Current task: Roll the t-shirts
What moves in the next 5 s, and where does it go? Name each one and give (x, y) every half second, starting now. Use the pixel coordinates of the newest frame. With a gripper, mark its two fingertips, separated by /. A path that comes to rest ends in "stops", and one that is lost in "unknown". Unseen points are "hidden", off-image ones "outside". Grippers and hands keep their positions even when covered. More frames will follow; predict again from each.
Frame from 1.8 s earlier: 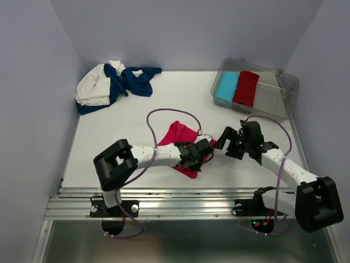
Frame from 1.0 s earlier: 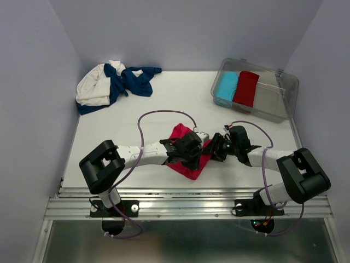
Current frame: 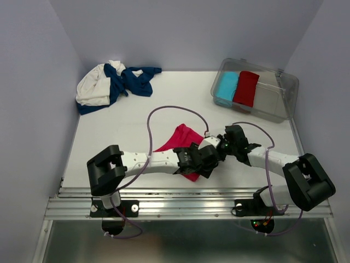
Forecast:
robot's left gripper: (194, 162)/(208, 170) (193, 165)/(200, 170) (197, 167)/(198, 168) (197, 167)/(198, 168) (197, 167)/(198, 168) (196, 168)/(197, 168) (189, 168)/(196, 169) (177, 159)/(188, 162) (185, 159)/(185, 159) (183, 165)/(183, 165) (181, 163)/(181, 163)
robot's right gripper: (201, 155)/(202, 155) (202, 154)/(203, 154) (200, 151)/(207, 157) (206, 142)/(217, 150) (214, 140)/(222, 144) (207, 151)/(208, 152) (200, 151)/(201, 151) (196, 149)/(196, 149) (194, 149)/(194, 149) (193, 138)/(194, 138) (193, 139)/(194, 139)

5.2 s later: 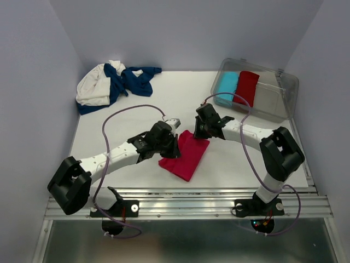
robot's left gripper: (181, 155)/(181, 155) (181, 151)/(190, 154) (192, 166)/(201, 171) (189, 168)/(196, 171) (193, 170)/(193, 170) (196, 168)/(196, 168) (193, 167)/(193, 167) (191, 164)/(191, 164) (187, 162)/(187, 162) (184, 159)/(184, 159) (180, 157)/(180, 157)
robot's right gripper: (194, 136)/(196, 136) (214, 116)/(228, 121) (218, 129)/(233, 134) (219, 131)/(234, 136) (219, 132)/(234, 138) (218, 132)/(234, 138) (217, 133)/(232, 138) (216, 134)/(230, 139) stops

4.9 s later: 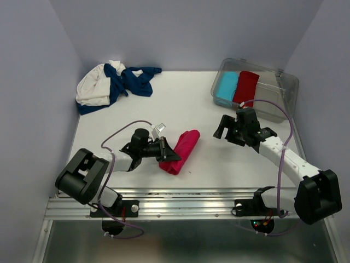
robot's left gripper: (180, 158)/(180, 158) (180, 157)/(180, 157) (181, 159)/(186, 158) (179, 145)/(179, 145) (176, 147)/(176, 147) (177, 151)/(177, 151) (177, 151)/(177, 151) (174, 143)/(174, 143) (181, 151)/(189, 152) (179, 148)/(188, 149) (185, 152)/(195, 155)
robot's right gripper: (214, 135)/(229, 140) (209, 137)/(223, 142) (207, 138)/(220, 143) (197, 145)/(210, 149) (191, 150)/(200, 153) (194, 151)/(198, 152) (198, 144)/(210, 147) (197, 143)/(210, 147) (204, 138)/(219, 143) (206, 140)/(220, 145) (206, 140)/(221, 145)

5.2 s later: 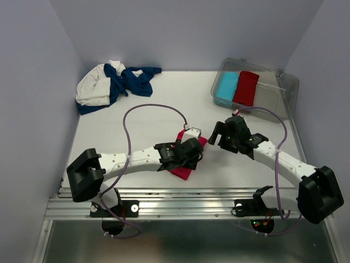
pink-red t-shirt: (183, 155) (184, 154) (187, 153) (189, 153) (190, 155) (193, 154) (196, 153) stops
robot's left gripper: (184, 159)/(194, 162) (183, 167)/(193, 171) (190, 165)/(190, 165) (196, 165)/(196, 165) (197, 167)/(197, 167) (188, 159)/(199, 164) (189, 158)/(202, 166) (190, 160)/(203, 169) (195, 163)/(196, 164) stops
robot's right gripper: (209, 141)/(224, 146) (211, 142)/(226, 148) (213, 141)/(228, 147) (208, 142)/(221, 148) (195, 147)/(204, 152) (199, 148)/(199, 149) (202, 148)/(203, 149) (202, 148)/(204, 150) (203, 148)/(204, 150) (202, 146)/(209, 152) (209, 142)/(219, 148)

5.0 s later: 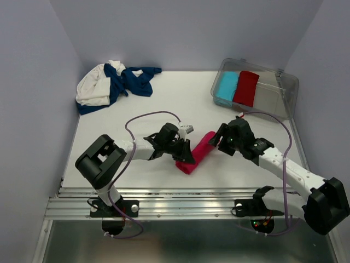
pink-red t-shirt: (197, 152) (195, 151) (193, 149) (190, 148) (186, 146) (186, 146) (186, 145) (185, 143) stops
robot's left gripper: (194, 162)/(195, 162) (194, 162)/(195, 162) (194, 161)/(194, 162) (182, 155)/(191, 158) (175, 142)/(185, 144) (173, 130)/(173, 130) (186, 134)/(186, 134) (197, 135)/(197, 135) (200, 137)/(200, 137) (198, 137)/(198, 137) (189, 133)/(189, 133)
robot's right gripper: (209, 142)/(218, 147) (209, 151)/(209, 151) (202, 147)/(202, 147) (197, 143)/(197, 143) (197, 143)/(197, 143) (196, 142)/(196, 142) (196, 141)/(196, 141) (196, 142)/(196, 142) (198, 142)/(198, 142) (199, 139)/(199, 139) (197, 137)/(197, 137)

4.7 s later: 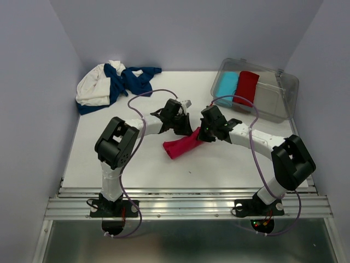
pink-red t-shirt: (185, 143) (183, 143) (182, 142) (184, 142) (187, 142) (187, 142) (186, 142) (186, 142) (191, 145) (196, 146) (198, 147)
robot's left gripper: (194, 135)/(194, 135) (186, 134)/(186, 134) (183, 135)/(183, 135) (187, 137)/(187, 137) (192, 140)/(192, 140) (187, 141)/(187, 141) (168, 130)/(168, 130) (181, 146)/(181, 146) (190, 154)/(190, 154) (195, 157)/(195, 157) (194, 157)/(194, 157)
robot's right gripper: (198, 138)/(198, 138) (197, 137)/(197, 137) (196, 137)/(196, 137) (193, 138)/(193, 138) (193, 136)/(193, 136) (190, 135)/(190, 135) (189, 135)/(189, 135) (189, 135)/(189, 135) (191, 137)/(191, 137) (202, 131)/(202, 131) (215, 128)/(215, 128)

